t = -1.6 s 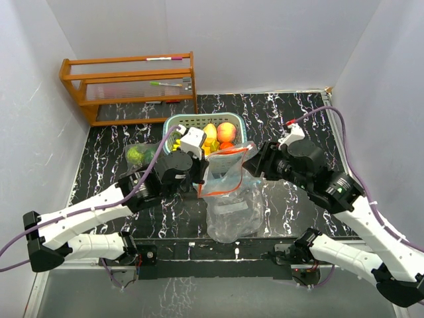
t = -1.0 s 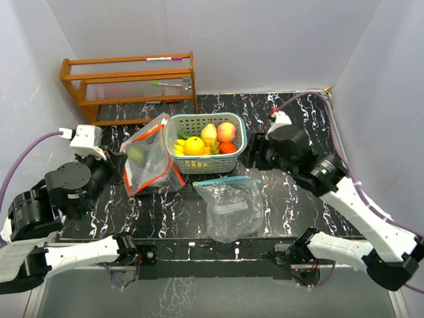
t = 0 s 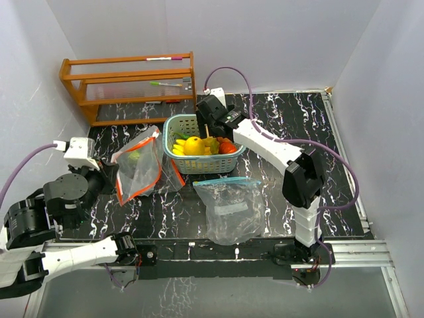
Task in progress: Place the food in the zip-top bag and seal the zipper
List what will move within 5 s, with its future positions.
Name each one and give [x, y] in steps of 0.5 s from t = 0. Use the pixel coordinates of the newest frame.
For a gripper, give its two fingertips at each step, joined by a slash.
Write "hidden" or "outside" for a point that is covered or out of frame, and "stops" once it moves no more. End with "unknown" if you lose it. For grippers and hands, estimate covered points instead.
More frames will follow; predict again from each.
clear bag with orange zipper: [138, 166] [143, 164] [146, 163] [145, 163] [145, 163] [147, 162] stops
bunch of yellow bananas: [193, 148] [193, 149] [192, 149] [194, 150] [193, 147] [201, 144] [204, 136] [200, 133] [193, 135] [202, 124] [210, 112]
round yellow lemon: [194, 146] [195, 147] [195, 148] [200, 152] [202, 147] [211, 146] [215, 145] [209, 143] [202, 149] [198, 155] [194, 162]
green chili pepper: [191, 140] [191, 140] [190, 141] hidden hidden [195, 150] [196, 150] [196, 150] hidden hidden [197, 150]
robot's left gripper: [117, 163]/[118, 163] [123, 160]/[124, 160] [126, 160]/[127, 160] [124, 160]/[125, 160] [124, 161]/[125, 161] [127, 160]/[127, 160] [128, 159]/[129, 159] stops
robot's right gripper: [207, 132]/[228, 129] [211, 145]/[232, 139] [213, 154]/[233, 148] [218, 156]/[222, 154] [216, 146]/[222, 144] [228, 145]/[234, 144] [228, 137]/[233, 136] [224, 138]/[230, 137] [219, 137]/[225, 135] [226, 131]/[232, 130] [235, 119]/[242, 120]

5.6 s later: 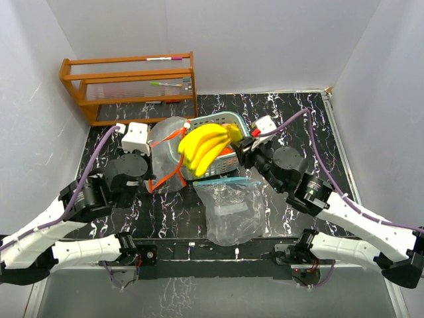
clear bag with orange zipper: [169, 151] [174, 151] [173, 150] [164, 147] [152, 143] [147, 142] [169, 152] [169, 156] [167, 154] [162, 151] [139, 148]
bunch of yellow bananas: [206, 147] [201, 157] [197, 158] [195, 151] [192, 148] [193, 144] [208, 156] [204, 174] [186, 170] [184, 158] [184, 150]
robot's left gripper: [149, 152]/[150, 152] [160, 152]/[160, 152] [159, 152]/[160, 153] [165, 153]/[166, 153] [165, 153]/[166, 153] [166, 152]/[167, 152] [159, 157]/[160, 158] [156, 160]/[157, 160] [156, 159]/[157, 159] [158, 158]/[159, 158] [161, 157]/[162, 157]
robot's right gripper: [233, 141]/[239, 137] [231, 150]/[236, 146] [224, 151]/[229, 148] [216, 149]/[222, 147] [219, 152]/[225, 150] [218, 146]/[225, 145] [243, 156]/[250, 154] [227, 167]/[233, 162] [211, 163]/[217, 158] [211, 152]/[217, 150] [208, 152]/[215, 150]

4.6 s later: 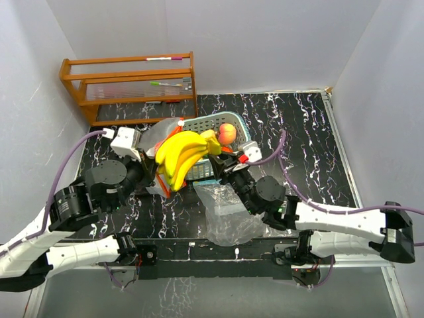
clear bag with orange zipper: [161, 151] [136, 148] [131, 163] [142, 180] [154, 197] [164, 213] [166, 227] [166, 226] stops
bunch of yellow bananas: [184, 156] [184, 149] [174, 147] [176, 163] [181, 183] [185, 201] [186, 215] [183, 218] [184, 215] [194, 212] [196, 211]
clear bag with blue zipper: [232, 210] [232, 210] [232, 210] [232, 210] [232, 210] [232, 210] [232, 210] [237, 207] [245, 204] stops
robot's left gripper: [158, 158]/[159, 158] [161, 157]/[162, 158] [172, 160]/[173, 160] [176, 164]/[177, 164] [181, 164]/[182, 164] [188, 179]/[188, 179] [189, 195]/[190, 195] [191, 201]/[191, 201] [191, 201]/[191, 201] [187, 201]/[188, 201] [187, 202]/[188, 202]
robot's right gripper: [210, 153]/[216, 150] [208, 150]/[214, 149] [198, 148]/[205, 146] [190, 173]/[197, 171] [204, 177]/[210, 175] [207, 185]/[213, 184] [207, 201]/[213, 199] [205, 207]/[211, 205] [198, 201]/[199, 200] [208, 205]/[229, 203] [219, 195]/[238, 191]

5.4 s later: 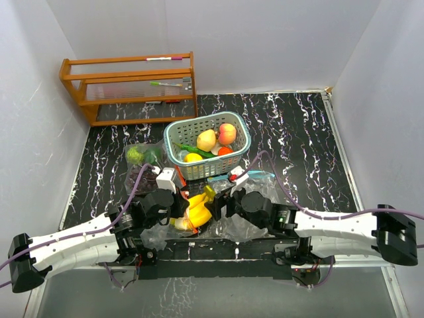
clear bag with orange zipper: [167, 224] [167, 224] [165, 222] [159, 217] [162, 221] [164, 217] [167, 206] [167, 196] [165, 184] [165, 177] [166, 180]
bunch of yellow bananas: [195, 211] [194, 211] [191, 210] [174, 214] [174, 218] [177, 214] [182, 200] [182, 191] [184, 178] [185, 170] [187, 173]
robot's left gripper: [187, 201]/[188, 201] [187, 200]/[188, 201] [187, 200]/[187, 200] [186, 201]/[187, 201] [187, 200]/[187, 200] [183, 196]/[183, 196] [179, 177]/[179, 177] [184, 167]/[185, 167] [183, 154]/[184, 154] [183, 148]/[183, 148] [185, 149]/[186, 149]
robot's right gripper: [205, 202]/[221, 191] [204, 200]/[217, 191] [204, 196]/[210, 193] [190, 201]/[197, 198] [188, 208]/[196, 205] [185, 215]/[205, 206] [211, 215]/[231, 210] [220, 206]/[241, 205] [212, 194]/[228, 196] [214, 179]/[224, 182] [205, 166]/[213, 171]

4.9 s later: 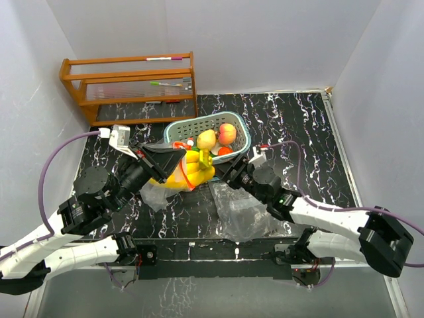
clear bag with orange zipper: [166, 178] [166, 187] [177, 199] [183, 197] [178, 194] [173, 192] [170, 194] [168, 193] [171, 188] [170, 181] [165, 182]
bunch of yellow bananas: [187, 172] [182, 184] [194, 203] [199, 203] [195, 203] [190, 203] [187, 202] [187, 199] [191, 190] [191, 182] [179, 182]
robot's left gripper: [185, 149]/[185, 149] [192, 158]/[192, 158] [194, 173]/[194, 174] [200, 175]/[200, 175] [203, 176]/[204, 176] [202, 175]/[203, 175] [198, 171]/[198, 171] [183, 162]/[184, 162] [188, 157]/[188, 157] [188, 157]/[188, 157] [189, 161]/[189, 161]
robot's right gripper: [209, 166]/[216, 172] [195, 167]/[200, 169] [205, 188]/[208, 189] [212, 193]/[219, 194] [210, 196]/[217, 198] [203, 193]/[208, 192] [192, 188]/[193, 188] [206, 188]/[209, 184] [210, 191]/[216, 187] [204, 186]/[211, 182] [198, 177]/[205, 173]

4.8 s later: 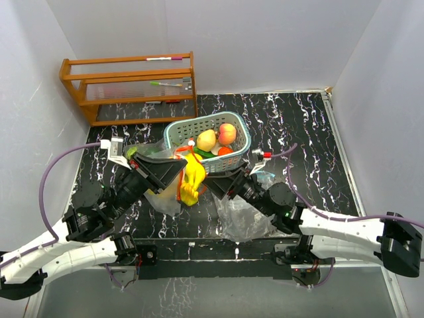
clear bag with orange zipper: [172, 182] [155, 184] [149, 185] [149, 188] [166, 189] [186, 186] [207, 194] [221, 194] [212, 195] [203, 198] [196, 202]
bunch of yellow bananas: [185, 180] [171, 186] [165, 186] [163, 189] [174, 190] [192, 183] [209, 191] [221, 192] [208, 193] [198, 197] [191, 201]
robot's left gripper: [187, 159]/[187, 159] [192, 160]/[192, 160] [190, 160]/[191, 160] [194, 163]/[194, 163] [199, 163]/[199, 163] [189, 171]/[189, 171] [187, 182]/[188, 182] [198, 181]/[198, 181] [192, 173]/[193, 174] [197, 188]/[197, 188] [188, 184]/[188, 184]
robot's right gripper: [201, 178]/[208, 173] [193, 181]/[200, 178] [183, 176]/[188, 173] [181, 178]/[184, 176] [186, 182]/[187, 181] [212, 169]/[214, 169] [223, 180]/[225, 180] [224, 184]/[226, 183] [229, 182]/[230, 181] [226, 196]/[228, 195] [214, 198]/[223, 194]

